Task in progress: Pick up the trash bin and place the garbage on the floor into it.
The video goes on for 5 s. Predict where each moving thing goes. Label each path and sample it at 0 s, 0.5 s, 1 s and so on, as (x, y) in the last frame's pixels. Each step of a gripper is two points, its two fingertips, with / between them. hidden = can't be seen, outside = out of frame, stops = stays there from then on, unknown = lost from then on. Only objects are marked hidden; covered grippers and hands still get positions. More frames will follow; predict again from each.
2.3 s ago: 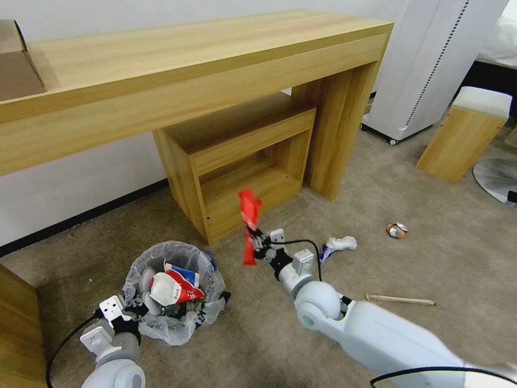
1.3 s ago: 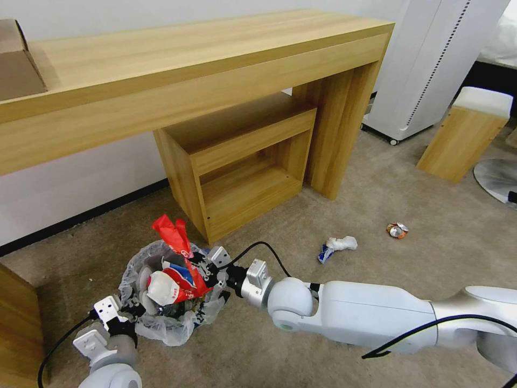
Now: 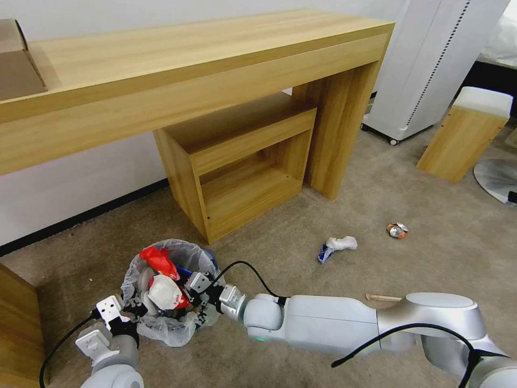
light blue face mask: hidden hidden hidden hidden (352, 327) (349, 325) (338, 319) (328, 314) (321, 311) (313, 308) (309, 308)
wooden stick: (401, 300) (401, 300) (401, 300) hidden hidden hidden (374, 285) (369, 282) (359, 277) (350, 273) (346, 272)
robot's right gripper: (171, 273)/(170, 273) (178, 266)/(168, 280) (184, 252)/(160, 281) (193, 234)/(164, 260) (238, 186)/(207, 199) (311, 170)/(279, 173) (357, 186)/(323, 185) (359, 192)/(325, 191) (361, 195)/(327, 194) (368, 198)/(334, 196) (382, 205)/(346, 203)

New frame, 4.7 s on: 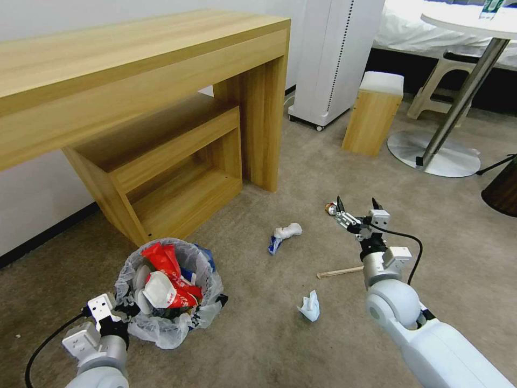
trash bin with plastic liner: (170, 293) (170, 293) (169, 292) (178, 298) (182, 302) (181, 303) (182, 304) (184, 303) (185, 304) (188, 303) (189, 301)
red wrapper: (170, 270) (170, 269) (169, 269) (179, 274) (184, 277) (185, 279) (186, 280) (186, 280) (187, 280) stops
light blue face mask: (309, 306) (309, 309) (315, 337) (317, 344) (317, 344) (317, 344) (317, 344) (317, 344) (317, 344) (317, 344) (314, 327)
wooden stick: (346, 271) (346, 273) (353, 295) (355, 301) stops
robot's left gripper: (130, 288)/(130, 288) (131, 287)/(131, 287) (129, 287)/(129, 287) (137, 291)/(137, 291) (143, 292)/(143, 292) (145, 290)/(145, 290) (145, 294)/(145, 294) (147, 293)/(147, 293) stops
robot's right gripper: (374, 200)/(339, 198) (383, 207)/(347, 205) (380, 209)/(344, 207) (373, 206)/(338, 204) (363, 217)/(330, 217) (361, 293)/(328, 295) (355, 337)/(322, 336) (339, 339)/(309, 343) (335, 341)/(310, 347) (326, 342)/(312, 346) (318, 328)/(317, 328)

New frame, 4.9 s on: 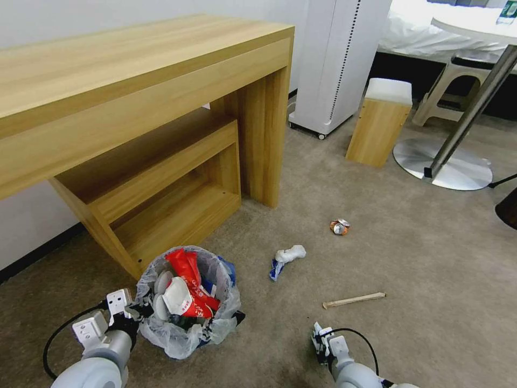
light blue face mask: (319, 341) (292, 271) (238, 249) (213, 267) (207, 274) (209, 278) (208, 280) stops
wooden stick: (355, 301) (355, 301) (355, 301) (355, 301) (355, 301) (355, 301) (355, 301) (355, 301) (351, 298) (338, 293) (338, 293)
robot's right gripper: (321, 339)/(320, 340) (298, 255)/(297, 255) (233, 240)/(233, 240) (212, 268)/(212, 268) (211, 275)/(208, 276) (215, 267)/(196, 281) (233, 220)/(201, 236) (348, 194)/(315, 196) (391, 205)/(354, 204) (388, 207)/(351, 206) (386, 206)/(350, 205)

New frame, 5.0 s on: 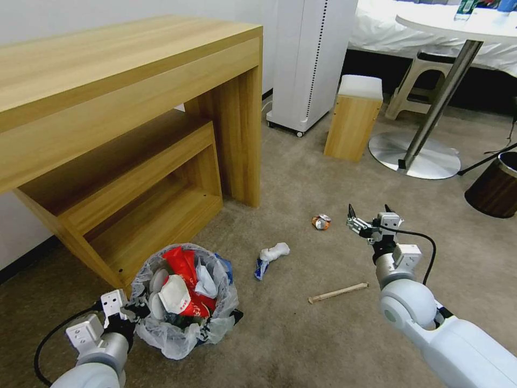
wooden stick: (338, 293) (338, 298) (341, 307) (343, 311) stops
robot's right gripper: (386, 206)/(350, 205) (385, 209)/(349, 208) (384, 210)/(348, 209) (356, 226)/(324, 224) (335, 254)/(305, 247) (341, 277)/(311, 269) (364, 316)/(334, 303) (358, 311)/(335, 294) (351, 313)/(331, 298) (350, 313)/(330, 299) (349, 314)/(331, 302)

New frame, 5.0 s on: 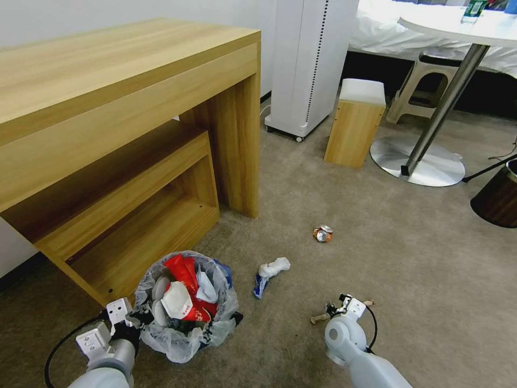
wooden stick: (343, 311) (343, 311) (343, 311) (343, 311) (343, 311) (343, 312) (342, 296) (341, 270) (308, 226) (229, 219) (189, 248)
robot's right gripper: (349, 314)/(331, 302) (343, 313)/(331, 305) (339, 310)/(335, 308) (343, 312)/(335, 307) (343, 316)/(332, 308) (341, 316)/(333, 311) (339, 315)/(337, 314) (344, 306)/(344, 306) (306, 220)/(306, 220) (216, 241)/(216, 241) (194, 261)/(194, 261)

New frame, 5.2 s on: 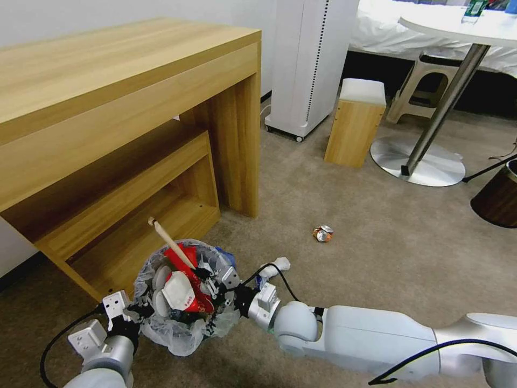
trash bin with plastic liner: (188, 297) (187, 297) (187, 298) (188, 298) (189, 298) (189, 299) (189, 302) (190, 301) (194, 300) (199, 301) (201, 302)
red wrapper: (189, 272) (189, 272) (190, 273) (191, 274) (191, 274) (191, 275) (191, 278) (192, 277) (196, 276) (200, 277) (202, 277)
light blue face mask: (208, 276) (206, 277) (207, 277) (208, 278) (209, 278) (210, 280) (210, 282) (211, 282) (214, 281) (218, 282) (221, 283)
wooden stick: (183, 256) (182, 261) (182, 264) (180, 268) (182, 270) (181, 270) (181, 273) (183, 273) (187, 272) (191, 273) (194, 273)
robot's left gripper: (149, 289)/(150, 289) (149, 287)/(149, 287) (149, 288)/(149, 288) (150, 289)/(150, 288) (149, 289)/(149, 289) (151, 290)/(151, 290) (150, 293)/(150, 293) (152, 292)/(152, 292) (157, 291)/(157, 291) (159, 291)/(159, 291) (164, 290)/(164, 290)
robot's right gripper: (192, 269)/(192, 269) (192, 275)/(192, 275) (198, 270)/(191, 279) (207, 257)/(184, 281) (240, 215)/(209, 225) (307, 238)/(280, 228) (300, 259)/(276, 250) (298, 267)/(274, 261) (292, 268)/(269, 265) (285, 265)/(262, 263) (282, 271)/(264, 270)

